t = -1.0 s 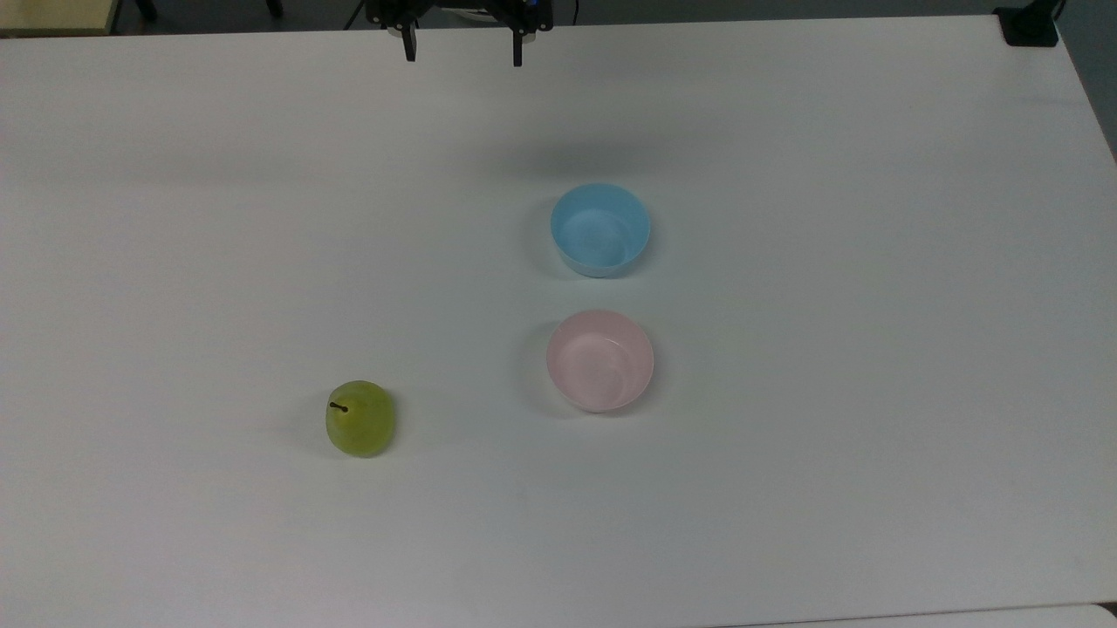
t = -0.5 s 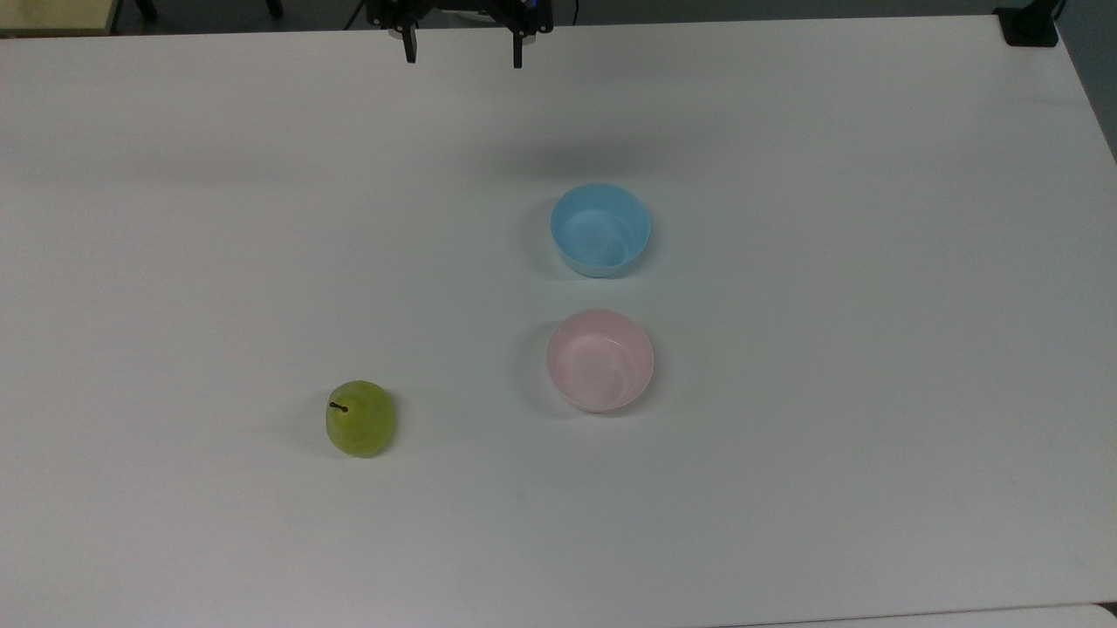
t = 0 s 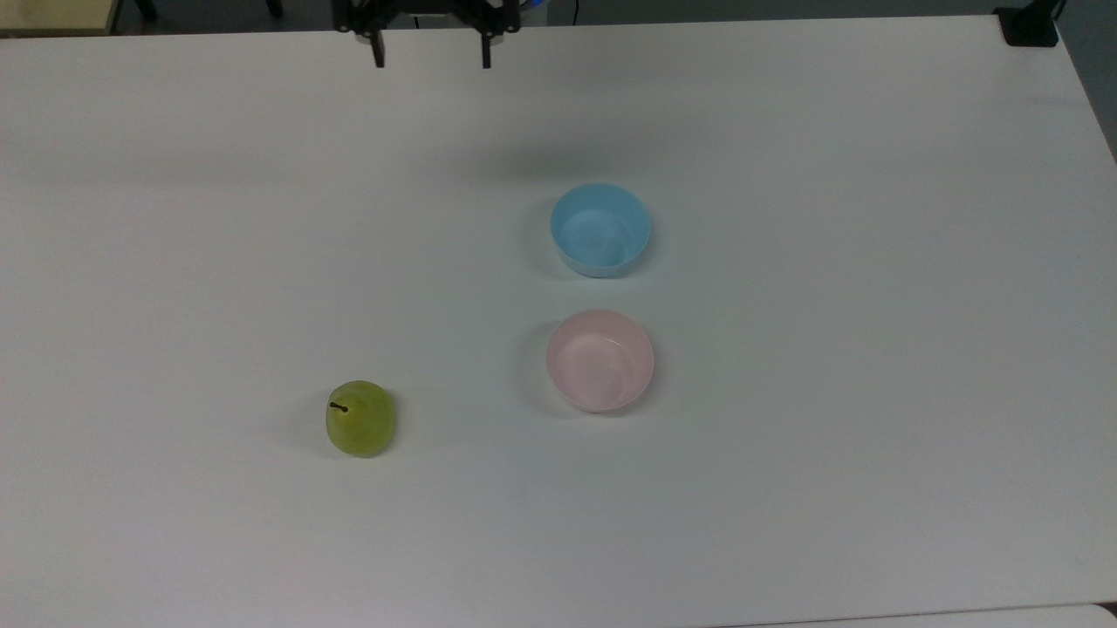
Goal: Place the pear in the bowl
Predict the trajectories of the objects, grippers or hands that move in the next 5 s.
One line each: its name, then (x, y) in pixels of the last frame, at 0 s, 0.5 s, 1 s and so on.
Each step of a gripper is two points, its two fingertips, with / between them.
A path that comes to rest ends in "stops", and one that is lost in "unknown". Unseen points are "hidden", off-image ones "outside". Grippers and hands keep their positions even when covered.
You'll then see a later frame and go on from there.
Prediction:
green pear: (361, 419) (361, 419) (361, 419) (361, 419) (357, 420) (359, 418) (421, 391) (561, 333) (595, 333) (597, 352) (595, 352)
black robot gripper: (380, 68)/(487, 68) (302, 136)/(405, 140) (289, 292)/(388, 297) (296, 388)/(389, 391) (306, 414)/(389, 418) (322, 423)/(390, 425) (385, 396)/(454, 397) (526, 340)/(594, 340) (563, 338)/(628, 340) (565, 357)/(628, 359) (544, 351)/(634, 353)

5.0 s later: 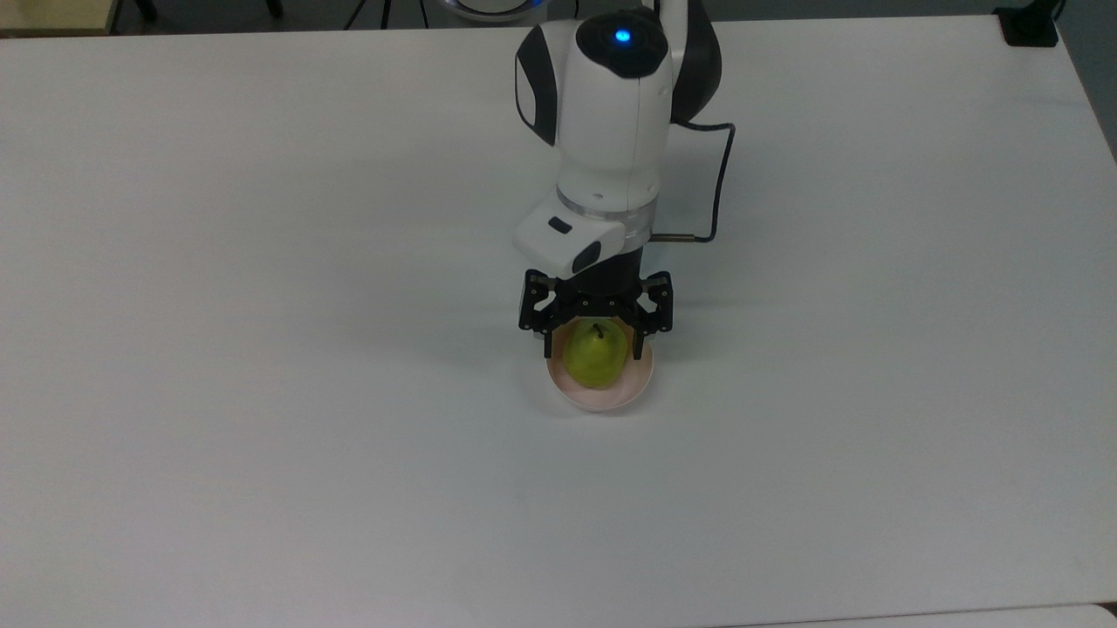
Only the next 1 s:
black robot gripper: (548, 358)/(637, 359) (473, 232)/(573, 241) (396, 84)/(502, 91)

